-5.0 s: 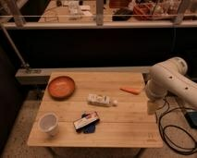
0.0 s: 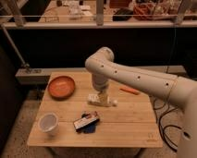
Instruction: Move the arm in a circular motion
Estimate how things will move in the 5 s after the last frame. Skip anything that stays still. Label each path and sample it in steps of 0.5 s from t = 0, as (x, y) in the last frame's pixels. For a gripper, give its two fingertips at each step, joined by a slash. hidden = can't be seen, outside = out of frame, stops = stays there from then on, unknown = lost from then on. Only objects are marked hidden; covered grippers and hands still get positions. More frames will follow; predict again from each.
robot's right gripper: (105, 106)/(97, 87) (108, 103)/(101, 85) (115, 102)/(108, 84) (119, 102)/(113, 84) (120, 104)/(113, 86) (116, 105)/(110, 87) stops

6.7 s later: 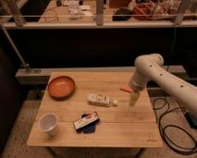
robot's right gripper: (132, 105)/(130, 87) (142, 118)/(140, 99) (127, 123)/(124, 102) (106, 121)/(100, 100) (93, 105)/(86, 87) (100, 100)/(96, 83) (120, 103)/(118, 85) (139, 113)/(138, 95) (145, 124)/(142, 103) (129, 126)/(124, 105) (107, 126)/(99, 105)

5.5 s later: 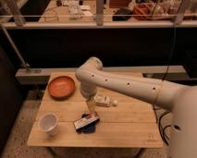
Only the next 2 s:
robot's right gripper: (93, 112)/(83, 94) (98, 99)/(91, 83) (115, 99)/(111, 83) (132, 106)/(129, 89) (132, 116)/(128, 97)

